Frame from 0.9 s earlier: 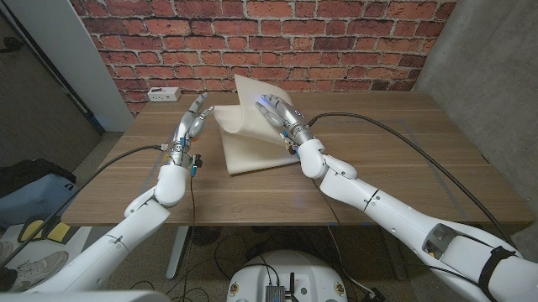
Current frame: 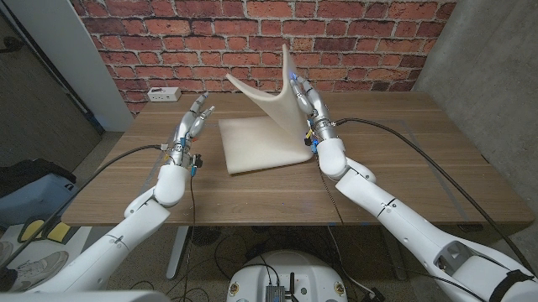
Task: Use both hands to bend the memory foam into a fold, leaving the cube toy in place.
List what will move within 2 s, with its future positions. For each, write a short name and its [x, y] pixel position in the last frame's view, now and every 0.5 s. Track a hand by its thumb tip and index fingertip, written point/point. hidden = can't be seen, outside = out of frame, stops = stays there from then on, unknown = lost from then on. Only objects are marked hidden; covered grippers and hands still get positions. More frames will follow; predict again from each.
cream memory foam sheet: [269, 125] [276, 122] [281, 120] [287, 117] [292, 116]
right robot hand: [292, 81]/[293, 74] [316, 78]/[317, 72] [339, 79]/[340, 74] [356, 87]/[357, 81] [370, 93]/[372, 87]

